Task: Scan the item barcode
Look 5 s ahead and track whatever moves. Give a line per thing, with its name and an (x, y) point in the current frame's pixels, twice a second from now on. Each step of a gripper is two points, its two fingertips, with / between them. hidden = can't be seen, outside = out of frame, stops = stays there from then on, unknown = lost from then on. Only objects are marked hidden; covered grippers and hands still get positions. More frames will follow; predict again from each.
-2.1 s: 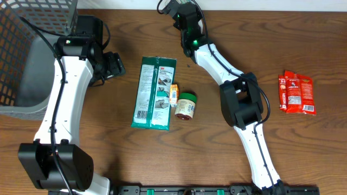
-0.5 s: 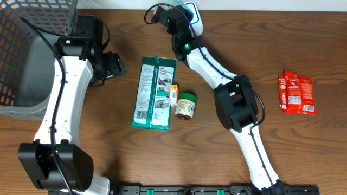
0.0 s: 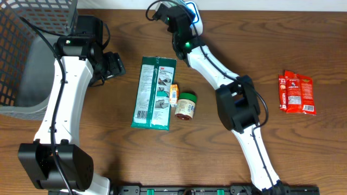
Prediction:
mint green wipes packet: (180, 5) hidden (234, 81) (242, 90) (260, 99) (262, 100) (263, 102) (266, 103) (267, 103) (268, 102) (269, 101)
robot's right gripper: (183, 8)/(183, 8) (207, 17)/(207, 17) (231, 64)/(231, 64) (243, 85)/(243, 85) (254, 95)/(272, 97) (245, 91)/(259, 93) (230, 89)/(242, 89) (242, 93)/(257, 94) (238, 94)/(255, 95) (242, 100)/(259, 101) (210, 92)/(222, 93)

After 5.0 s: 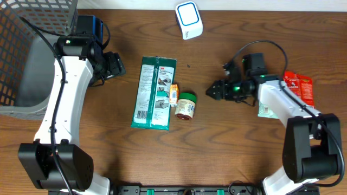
robot's right gripper: (207, 92)/(219, 94) (186, 96)/(206, 98) (184, 75)/(197, 75) (179, 93)/(200, 99) (180, 95)/(199, 102) (180, 96)/(199, 104) (179, 98)/(198, 105) (183, 99)/(200, 107) (180, 100)/(197, 108) (178, 101)/(194, 110) (180, 102)/(193, 108)

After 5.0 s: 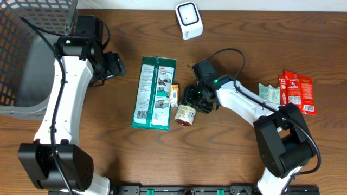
small jar with green lid: (186, 113) (194, 106) (209, 100) hidden (215, 98) stops
robot's right gripper: (180, 102)/(193, 108) (190, 95)/(205, 97) (203, 93)/(220, 93) (204, 94)/(226, 93) (205, 82)/(232, 83) (203, 90)/(230, 89) (202, 98)/(227, 96) (202, 98)/(226, 97) (202, 100)/(223, 98) stops

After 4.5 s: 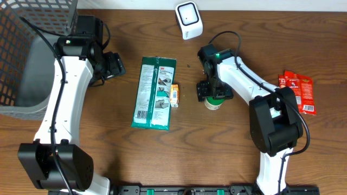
small jar with green lid: (215, 98) (214, 98) (212, 97) (212, 97) (211, 96) (211, 95) (210, 94) (210, 94) (210, 94) (210, 94) (211, 91)
robot's right gripper: (202, 101)/(221, 99) (203, 100)/(220, 99) (201, 97)/(220, 95) (203, 97)/(222, 94) (203, 101)/(219, 98) (200, 97)/(218, 95) (198, 96)/(220, 93) (199, 95)/(219, 93) (200, 97)/(219, 94) stops

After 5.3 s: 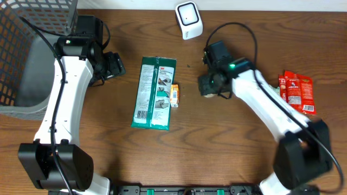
small jar with green lid: (211, 87) (214, 66) (204, 50) hidden hidden hidden hidden (194, 4) (194, 4) (211, 21) (232, 42)
robot's right gripper: (201, 88)/(217, 86) (206, 64)/(224, 63) (195, 49)/(212, 48) (180, 10)/(195, 9) outside outside outside outside/(197, 3) outside/(196, 0) outside/(199, 0) (221, 44)/(238, 44)

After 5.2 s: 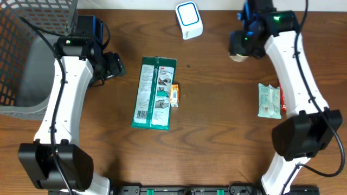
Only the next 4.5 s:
small jar with green lid: (240, 51) (265, 66) (271, 76) (271, 76) (271, 76) (271, 76) (271, 76) (271, 76) hidden hidden
robot's right gripper: (233, 50)/(250, 51) (258, 65)/(273, 69) (264, 73)/(278, 78) (263, 70)/(286, 79) (263, 59)/(265, 60) (258, 67)/(258, 67) (260, 68)/(261, 68) (251, 76)/(253, 76) (251, 96)/(253, 96) (261, 102)/(262, 102)

